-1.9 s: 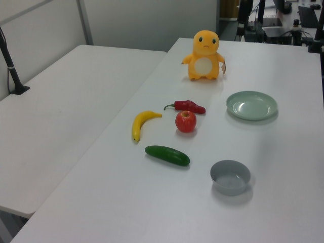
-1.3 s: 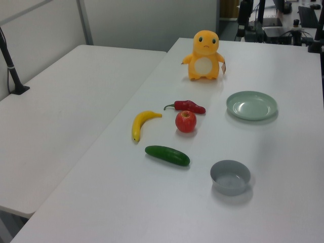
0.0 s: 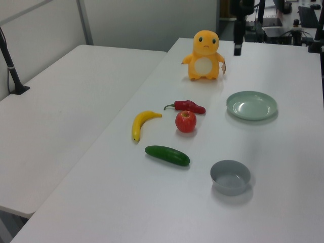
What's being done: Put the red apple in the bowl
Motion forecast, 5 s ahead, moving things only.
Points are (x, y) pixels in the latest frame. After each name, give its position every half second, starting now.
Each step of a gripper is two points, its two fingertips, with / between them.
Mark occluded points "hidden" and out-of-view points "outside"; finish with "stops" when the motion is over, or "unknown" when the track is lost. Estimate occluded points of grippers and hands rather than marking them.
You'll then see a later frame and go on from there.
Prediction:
red apple: (186, 122) (186, 122) (186, 122) (186, 122) (186, 122) (186, 121) (187, 115) (198, 89) (231, 78) (255, 118) (242, 149)
gripper: (238, 48)/(236, 56) (207, 58)/(203, 67) (190, 84)/(185, 94) (186, 100)/(180, 111) (186, 108)/(182, 120) (188, 116)/(186, 127) (187, 112)/(184, 123) (201, 82)/(199, 93) (233, 72)/(233, 82) (257, 110)/(261, 125) (243, 141)/(246, 156)

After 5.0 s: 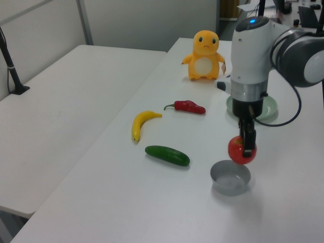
red apple: (242, 150) (229, 161) (226, 169) (227, 172) stops
gripper: (243, 141)/(246, 156) (229, 152)/(231, 168) (228, 161)/(230, 177) (229, 158)/(229, 177) (230, 142)/(230, 161) (234, 87)/(229, 101) (246, 42)/(234, 51) (254, 27)/(241, 34) (250, 29)/(244, 36) (244, 31)/(241, 39) (244, 32)/(241, 40)

